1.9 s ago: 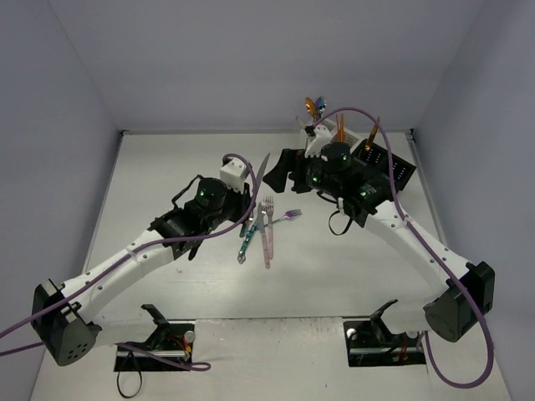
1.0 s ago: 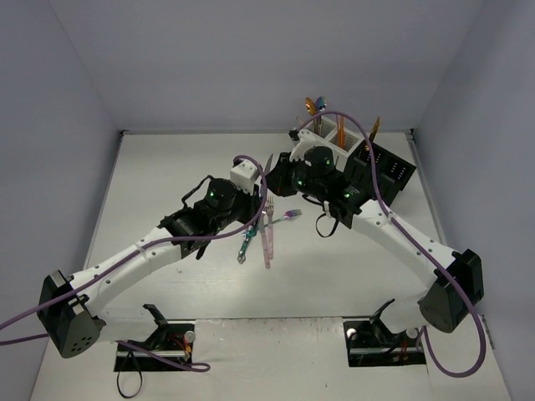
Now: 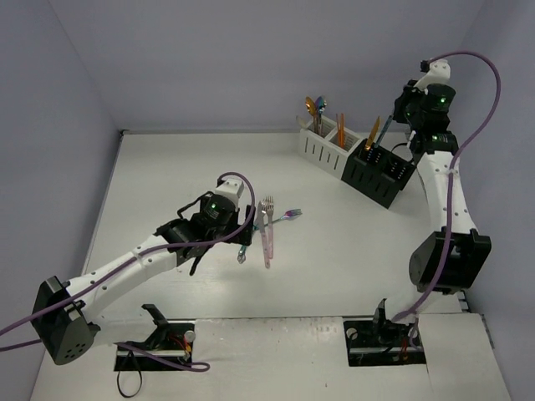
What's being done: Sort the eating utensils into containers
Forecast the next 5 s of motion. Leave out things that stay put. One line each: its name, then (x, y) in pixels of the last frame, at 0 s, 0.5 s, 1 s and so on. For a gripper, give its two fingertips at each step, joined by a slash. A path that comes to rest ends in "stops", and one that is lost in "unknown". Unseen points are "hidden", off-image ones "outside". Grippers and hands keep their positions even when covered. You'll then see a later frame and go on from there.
knife with dark teal handle: (390, 119) hidden hidden (364, 144) stops
knife with pink handle: (263, 235) (263, 235) (263, 235) (263, 235) (263, 235) (263, 235) (263, 230) (264, 206) (276, 193) (287, 186) (313, 164)
robot's left gripper: (223, 224)/(250, 230) (217, 234)/(245, 237) (229, 240)/(257, 239) (253, 237)/(265, 236) (261, 241)/(266, 241) (262, 241)/(265, 241) (261, 242)/(262, 242) (259, 214)/(261, 214) (274, 204)/(275, 205) (278, 204)/(279, 205) (251, 201)/(279, 213)
robot's right gripper: (395, 103)/(395, 103) (376, 124)/(376, 124) (361, 138)/(379, 139) (383, 135)/(408, 142) (374, 156)/(400, 163) (367, 161)/(393, 167) (362, 164)/(388, 168) (317, 170)/(337, 167) (275, 181)/(291, 175) (277, 181)/(277, 181) (303, 161)/(303, 161)

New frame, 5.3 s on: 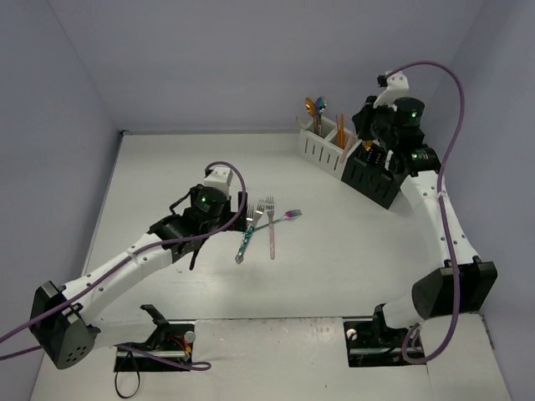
knife with pink handle: (356, 130) (369, 129) (369, 140) (366, 144) stops
fork with teal handle: (250, 231) (250, 231) (250, 231) (250, 231) (250, 231) (250, 231) (249, 231) (256, 222) (271, 205) (286, 188) (289, 187)
robot's left gripper: (216, 211)/(245, 215) (204, 231)/(233, 233) (209, 237)/(237, 240) (220, 233)/(247, 236) (238, 235)/(254, 238) (243, 241)/(251, 243) (245, 242)/(248, 243) (245, 238)/(246, 239) (266, 216)/(267, 216) (279, 207)/(280, 207) (276, 208)/(277, 208)
robot's right gripper: (354, 118)/(354, 118) (373, 108)/(373, 108) (363, 135)/(367, 134) (369, 118)/(397, 117) (376, 150)/(407, 155) (371, 170)/(400, 176) (371, 171)/(400, 176) (362, 173)/(390, 176) (308, 178)/(330, 176) (293, 180)/(311, 178) (295, 177)/(314, 174)

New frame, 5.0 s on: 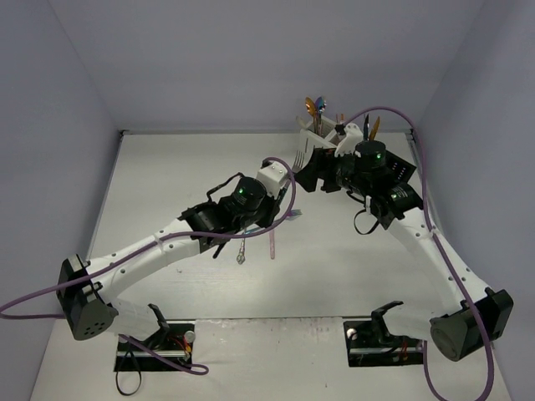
fork with teal handle: (288, 187) (293, 188) (302, 185) (351, 161) (400, 142) (411, 147) (411, 160) (409, 166) (409, 169) (409, 169) hidden
robot's left gripper: (276, 208)/(277, 208) (280, 213)/(281, 214) (284, 214)/(285, 215) (262, 206)/(286, 217) (212, 226)/(240, 232) (205, 231)/(233, 236) (211, 235)/(239, 238) (214, 241)/(241, 242) (229, 236)/(247, 236) (240, 240)/(247, 240) (238, 239)/(238, 239)
robot's right gripper: (295, 177)/(314, 174) (295, 174)/(314, 170) (303, 168)/(303, 168) (331, 157)/(331, 157) (420, 118)/(420, 118) (433, 127)/(433, 127) (413, 146)/(414, 147) (413, 132)/(443, 138) (423, 135)/(455, 150) (401, 154)/(433, 167) (384, 161)/(416, 169)

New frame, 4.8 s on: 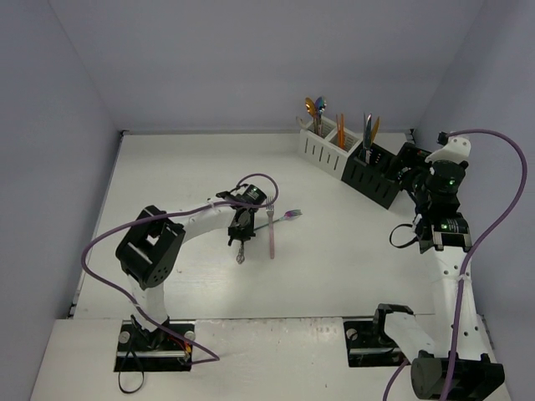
ornate silver fork: (244, 235) (233, 222) (248, 206) (265, 203) (282, 196) (341, 166) (370, 165) (399, 163) (409, 167) (408, 170) hidden
robot's left gripper: (243, 239)/(243, 239) (227, 232)/(227, 232) (251, 209)/(251, 209) (265, 210)/(265, 210) (265, 210)/(265, 210) (227, 206)/(255, 214) (202, 224)/(231, 229) (206, 232)/(234, 235) (222, 231)/(250, 231) (256, 229)/(280, 230) (266, 235)/(271, 235)
robot's right gripper: (394, 160)/(426, 171) (354, 161)/(383, 162) (291, 175)/(314, 166) (269, 181)/(286, 173) (278, 175)/(278, 175) (367, 143)/(367, 143) (440, 128)/(440, 128) (422, 136)/(422, 136) (403, 138)/(429, 141) (411, 142)/(442, 155) (382, 171)/(411, 181)

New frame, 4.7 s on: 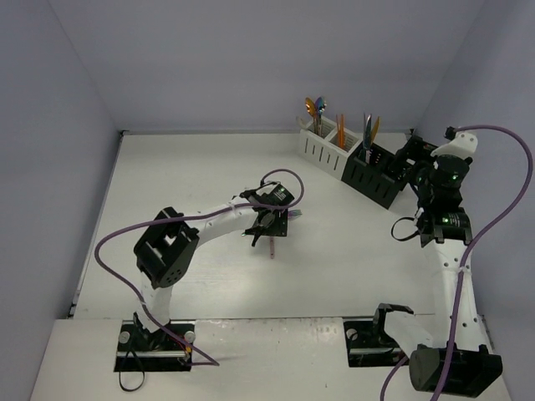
fork with pink handle: (271, 227) (268, 225) (271, 219) (287, 203) (293, 199) (330, 178) (413, 146) (415, 152) (412, 160) (409, 168) (409, 168)
robot's left gripper: (259, 233)/(277, 234) (268, 235)/(268, 235) (270, 221)/(271, 221) (283, 209)/(284, 210) (284, 211)/(285, 212) (256, 207)/(279, 220) (193, 214)/(222, 222) (195, 222)/(223, 231) (208, 223)/(234, 235) (247, 203)/(265, 219) (273, 213)/(282, 224)
robot's right gripper: (399, 153)/(429, 165) (374, 173)/(403, 181) (338, 179)/(362, 181) (292, 179)/(313, 177) (296, 179)/(296, 179) (337, 159)/(337, 159) (439, 126)/(439, 126) (429, 137)/(429, 137) (405, 144)/(425, 150) (413, 132)/(445, 145) (383, 164)/(412, 175)

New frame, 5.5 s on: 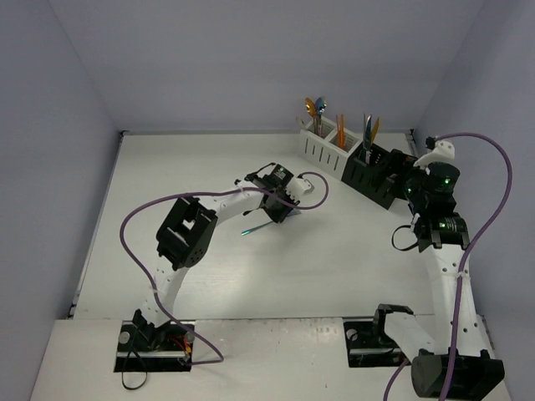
iridescent fork: (273, 221) (280, 202) (288, 191) (296, 191) (304, 187) (329, 177) (398, 142) (401, 150) (400, 159) hidden hidden
robot's left gripper: (281, 220)/(282, 221) (280, 214)/(280, 214) (300, 187)/(300, 187) (304, 185)/(304, 185) (305, 186)/(305, 186) (270, 183)/(292, 199) (176, 201)/(206, 205) (163, 210)/(194, 212) (165, 210)/(196, 212) (167, 210)/(198, 213) (162, 203)/(194, 206)
robot's right gripper: (373, 169)/(402, 178) (351, 175)/(374, 184) (316, 163)/(336, 173) (306, 166)/(318, 172) (309, 167)/(309, 167) (336, 153)/(336, 153) (417, 116)/(417, 116) (416, 125)/(416, 125) (402, 146)/(402, 146) (413, 135)/(437, 147) (429, 126)/(466, 138)

